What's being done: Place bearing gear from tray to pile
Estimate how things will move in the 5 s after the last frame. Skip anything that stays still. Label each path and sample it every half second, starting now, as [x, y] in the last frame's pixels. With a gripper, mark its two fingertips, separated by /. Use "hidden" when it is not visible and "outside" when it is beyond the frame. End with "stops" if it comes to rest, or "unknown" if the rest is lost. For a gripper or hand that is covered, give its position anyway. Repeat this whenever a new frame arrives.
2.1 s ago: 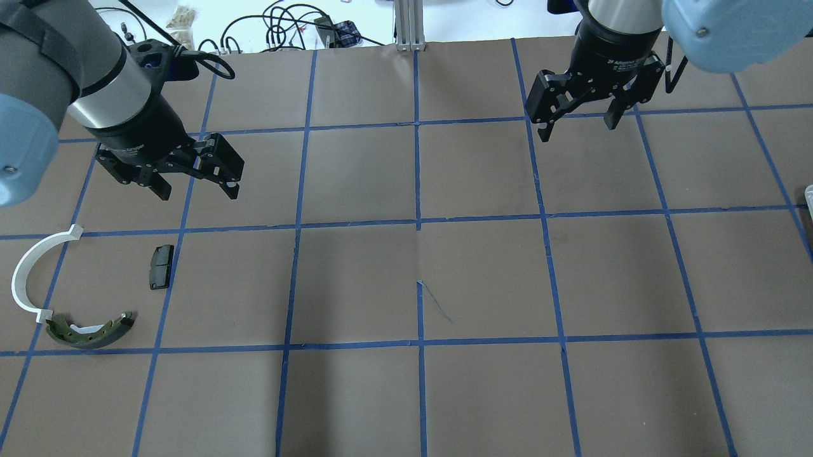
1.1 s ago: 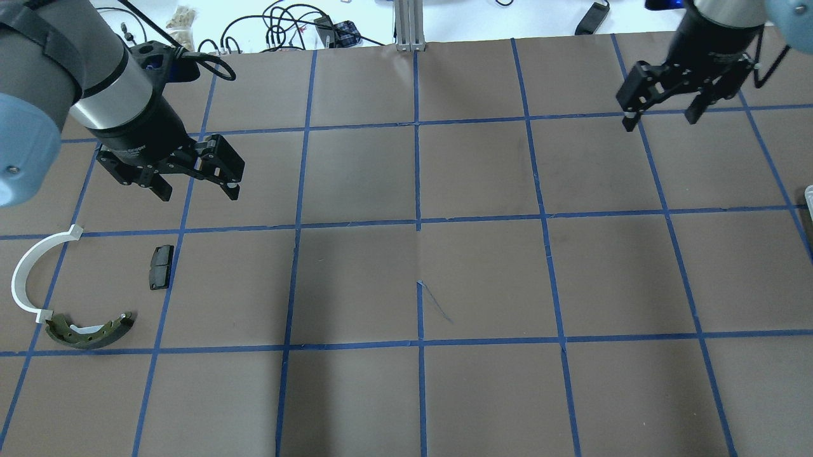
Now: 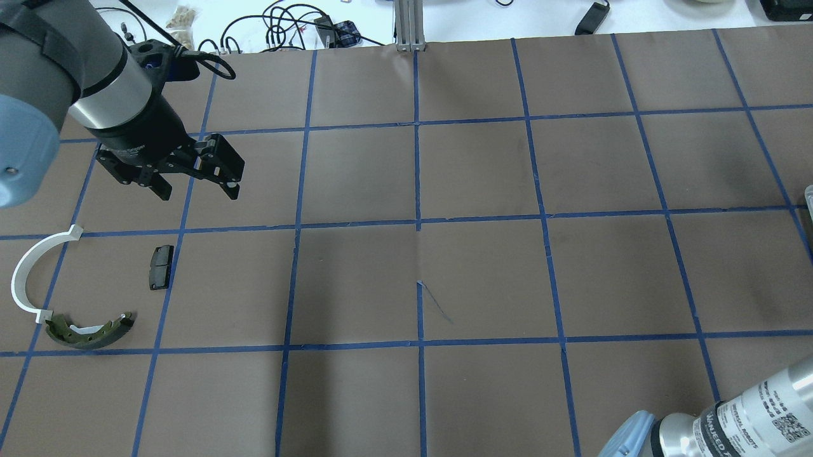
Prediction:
small black bearing gear: hidden hidden hidden hidden hidden hidden hidden [600, 180] [493, 225] [404, 261] [399, 260]
robot's left gripper: [174, 195]/[235, 194] [173, 195]/[235, 194] [174, 195]/[235, 194] [172, 194]/[234, 193] [170, 193]/[233, 192] [171, 192]/[233, 191] [172, 191]/[234, 190] [173, 189]/[234, 187] [175, 188]/[235, 187] [179, 195]/[239, 194] [191, 201]/[249, 197]
robot's right gripper: outside outside outside outside outside outside [781, 193]/[794, 188] [598, 179]/[612, 175] [458, 226]/[473, 226] [398, 260]/[413, 263] [402, 234]/[439, 233]

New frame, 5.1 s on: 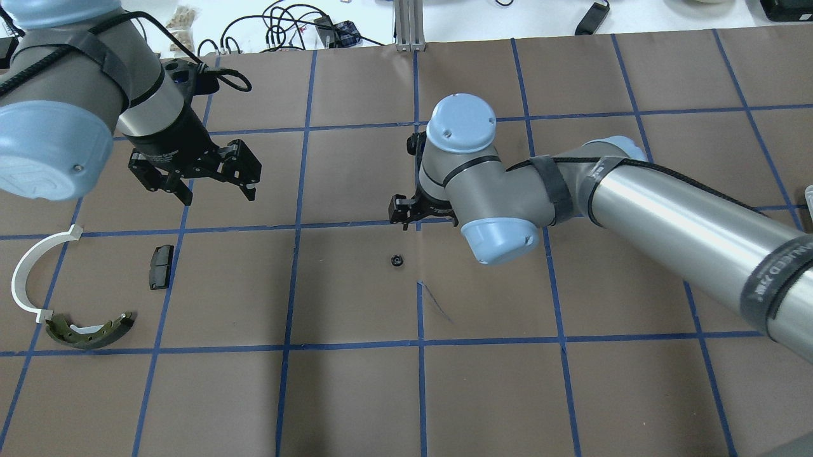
small black bearing gear: [398, 260] [398, 260] [398, 260] [398, 260] [398, 260] [398, 260] [396, 258] [331, 245] [235, 227] [139, 209] [109, 236]
robot's left gripper: [196, 201]/[253, 196] [260, 202]/[314, 197] [323, 211]/[373, 209] [352, 228]/[399, 230] [363, 247]/[404, 249] [379, 258]/[416, 263] [393, 260]/[404, 261] [353, 225]/[364, 226] [243, 187]/[255, 188] [138, 203]/[149, 204] [106, 236]/[117, 237]
robot's right gripper: [410, 225]/[452, 222] [514, 191]/[554, 172] [674, 188]/[700, 155] [812, 218]/outside outside outside outside outside outside outside [706, 203]/[709, 198]

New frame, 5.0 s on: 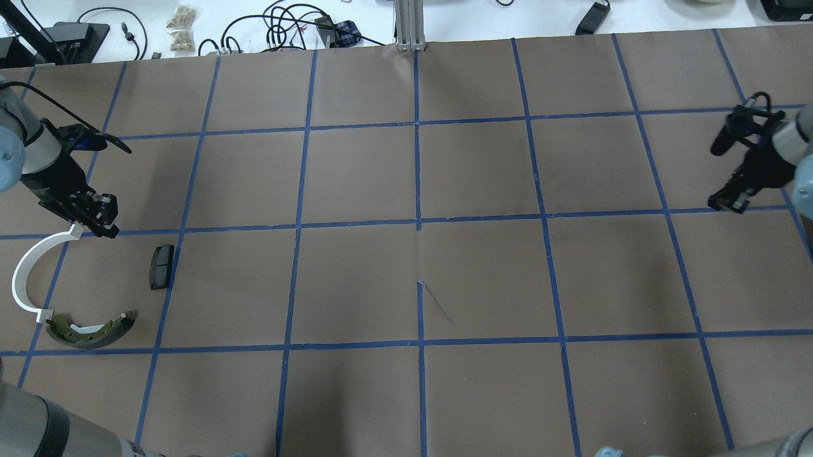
small black bearing gear: [108, 234] [121, 262] [123, 268] [123, 272] [123, 272] [123, 272] [123, 272] hidden hidden hidden hidden
small black bearing gear: [718, 206] [541, 207] [465, 236] [401, 268] [383, 272] stops
robot's left gripper: [105, 233]/[116, 234] [118, 263]/[128, 264] [118, 271]/[129, 272] [106, 254]/[138, 258] [144, 204]/[188, 208] [247, 192]/[293, 192] [313, 215]/[359, 213] [342, 251]/[387, 249] [353, 263]/[395, 262] [360, 270]/[396, 269] [373, 271]/[386, 270]
robot's right gripper: [720, 205]/[723, 199] [546, 206]/[552, 203] [433, 252]/[440, 251] [395, 268]/[404, 269] [416, 214]/[458, 215] [482, 151]/[537, 146] [552, 111]/[618, 104] [566, 121]/[632, 116] [552, 120]/[618, 113] [544, 126]/[609, 119] [541, 132]/[606, 125]

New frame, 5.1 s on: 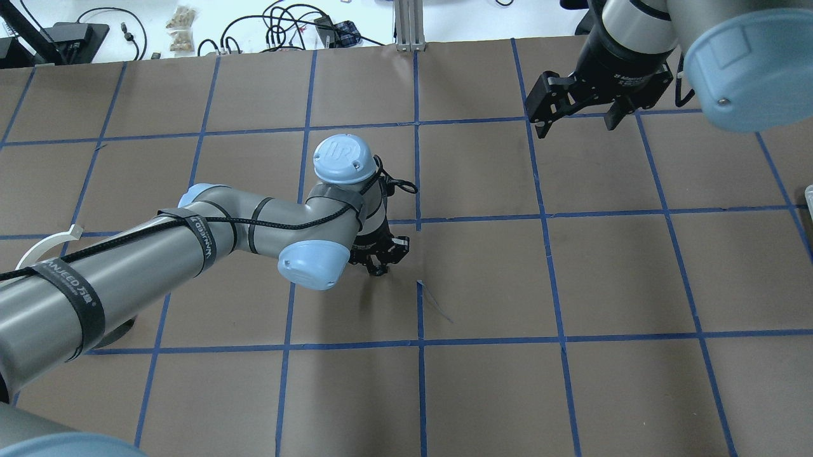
small black bearing gear: [379, 270] [317, 222] [216, 201] [146, 221] [112, 244] [106, 261] [113, 271] stops
robot's left gripper: [372, 268]/[385, 268] [327, 225]/[339, 224] [214, 194]/[226, 194] [135, 226]/[147, 226] [104, 244]/[115, 244] [105, 258]/[115, 259] [109, 268]/[119, 269] [103, 270]/[113, 271] [101, 271]/[115, 272] [77, 254]/[116, 257] [87, 188]/[134, 191]

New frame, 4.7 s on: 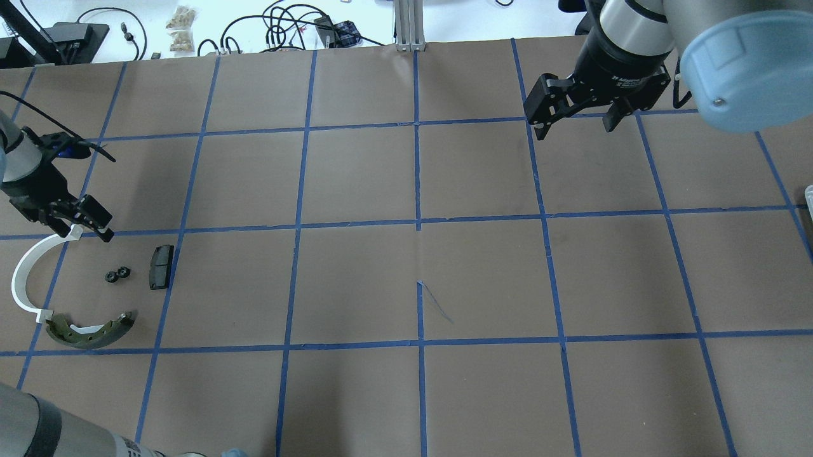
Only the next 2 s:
robot's left gripper: [71, 234]/[112, 238] [109, 168]/[160, 169] [175, 154]/[233, 157] [205, 180]/[266, 184] [193, 190]/[255, 196]

